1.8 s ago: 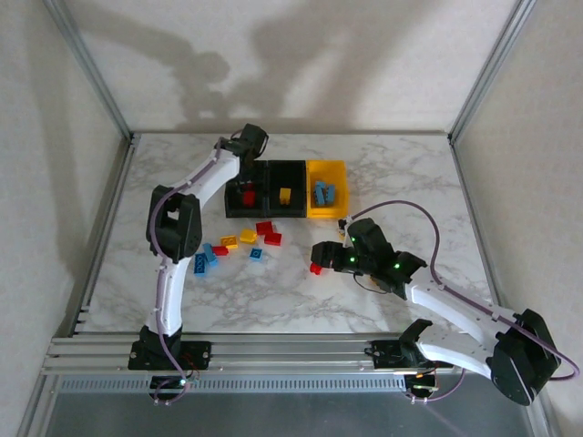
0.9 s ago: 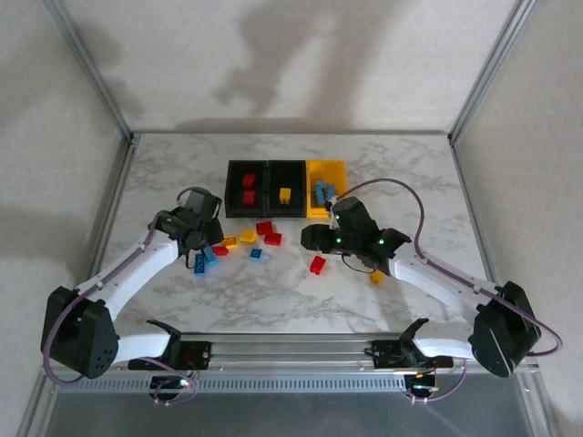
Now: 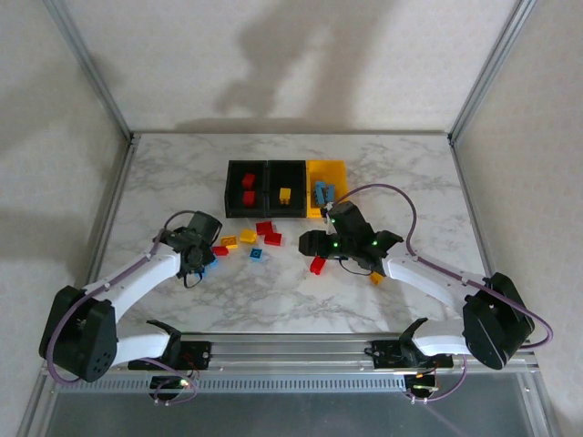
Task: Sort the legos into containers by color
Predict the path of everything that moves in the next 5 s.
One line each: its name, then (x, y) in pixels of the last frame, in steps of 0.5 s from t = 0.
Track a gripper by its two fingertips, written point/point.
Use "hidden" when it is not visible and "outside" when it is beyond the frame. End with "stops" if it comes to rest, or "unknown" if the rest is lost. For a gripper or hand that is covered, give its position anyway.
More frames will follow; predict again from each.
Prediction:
robot's left gripper: (184, 265)/(200, 256) (190, 267)/(208, 258) (193, 265)/(211, 256) (191, 272)/(208, 262) (192, 271)/(212, 263) (201, 267)/(209, 264) (209, 251)/(216, 248) (270, 212)/(278, 210) (325, 194)/(333, 193) (325, 199)/(339, 198) (322, 190)/(340, 188)
robot's right gripper: (301, 245)/(315, 246) (301, 246)/(315, 247) (301, 246)/(315, 247) (299, 248)/(313, 249) (300, 249)/(314, 250) (301, 249)/(315, 251) (300, 248)/(314, 249) (334, 232)/(348, 237) (355, 239)/(369, 246) stops

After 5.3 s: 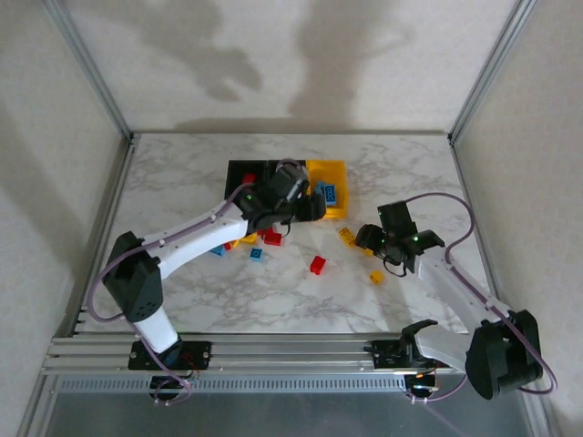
yellow lego brick: (366, 249) (366, 249) (366, 249) (365, 249) (353, 224) (333, 200) (305, 189) (286, 185) (281, 190) stops
robot's left gripper: (302, 208)/(321, 207) (288, 251)/(307, 253) (285, 251)/(305, 252) (285, 251)/(304, 251) (279, 241)/(297, 240) (240, 223)/(258, 216) (233, 232)/(250, 224) (230, 233)/(247, 225) (228, 235)/(246, 227) (229, 237)/(246, 228) (239, 241)/(256, 233)
robot's right gripper: (363, 239)/(383, 250) (362, 236)/(381, 249) (366, 237)/(381, 249) (365, 239)/(378, 249) (367, 228)/(377, 235) (326, 189)/(337, 195) (301, 176)/(311, 181) (280, 175)/(290, 179) (277, 181)/(290, 186) (276, 174)/(291, 179) (312, 205)/(330, 209)

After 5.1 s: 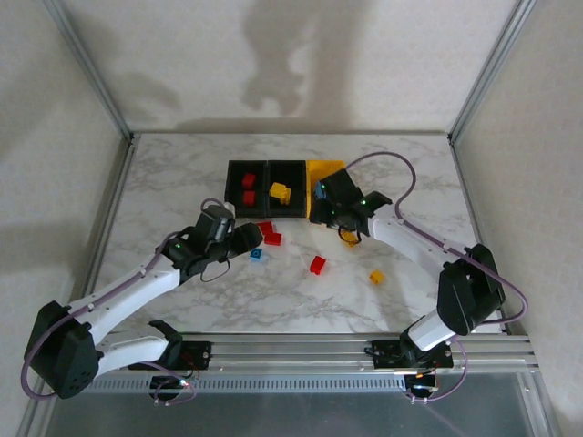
red lego brick: (317, 265) (317, 265) (317, 265) hidden hidden hidden hidden hidden (257, 187) stops
robot's left gripper: (240, 241)/(258, 234) (268, 258)/(287, 255) (310, 259)/(333, 263) (314, 262)/(321, 263) (287, 228)/(294, 228) (245, 185)/(252, 183) (245, 186)/(252, 184) (245, 182)/(259, 178) (253, 177)/(264, 174) (241, 188)/(256, 183) (262, 237)/(283, 235)
robot's right gripper: (317, 215)/(336, 219) (335, 251)/(354, 258) (372, 251)/(390, 264) (372, 256)/(390, 268) (351, 246)/(368, 255) (333, 242)/(350, 250) (340, 242)/(357, 250) stops

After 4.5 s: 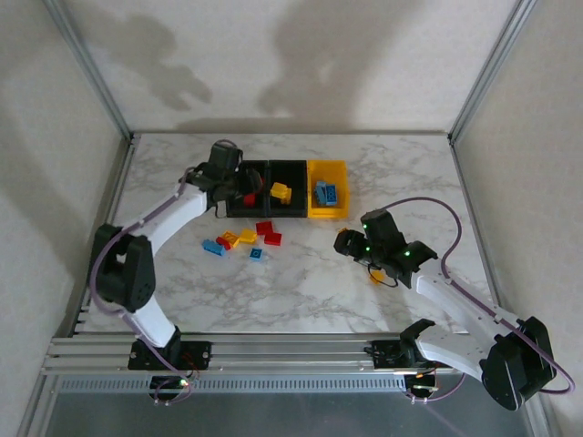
red lego brick: (272, 239) hidden hidden hidden hidden hidden hidden hidden (239, 193) hidden hidden
robot's left gripper: (241, 187)/(256, 182) (262, 237)/(283, 235) (265, 235)/(288, 235) (269, 237)/(286, 237) (274, 232)/(281, 233) (262, 209)/(268, 209) (240, 179)/(246, 178) (239, 184)/(246, 183) (236, 183)/(249, 182) (229, 208)/(246, 206) (248, 221)/(271, 215)

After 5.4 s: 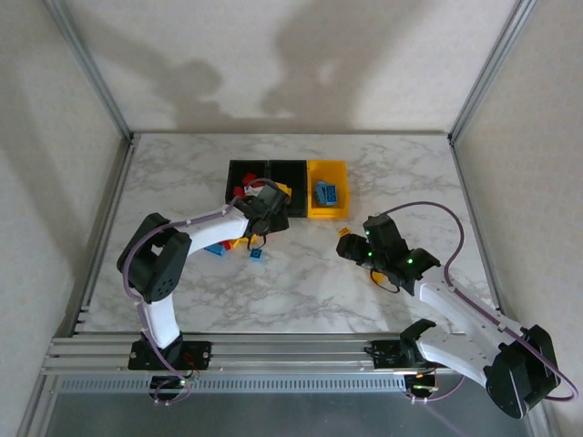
robot's left gripper: (256, 225)/(280, 220) (258, 221)/(280, 217) (267, 226)/(286, 224) (269, 234)/(290, 234) (267, 233)/(288, 233) (261, 237)/(285, 235) (269, 237)/(283, 236) (255, 209)/(269, 208) (238, 169)/(251, 166) (235, 171)/(254, 168) (237, 172)/(259, 168)

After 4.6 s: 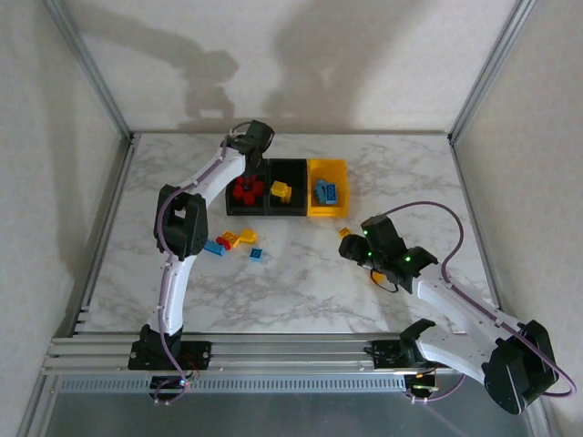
long yellow lego brick: (348, 238) hidden (348, 238) (348, 238) hidden hidden hidden hidden (282, 180) stops
robot's left gripper: (235, 171)/(254, 168) (240, 177)/(262, 173) (247, 231)/(269, 227) (251, 232)/(272, 227) (254, 230)/(275, 225) (243, 221)/(264, 214) (233, 225)/(254, 216) (226, 227)/(247, 218) (227, 227)/(248, 218) (247, 227)/(267, 220) (286, 236)/(306, 236)
robot's right gripper: (345, 247)/(364, 254) (345, 241)/(364, 248) (348, 235)/(370, 240) (339, 233)/(358, 235) (341, 241)/(351, 241) (334, 223)/(341, 223) (294, 177)/(301, 177) (282, 176)/(289, 176) (282, 172)/(295, 173) (312, 183)/(330, 185) (358, 247)/(386, 259)

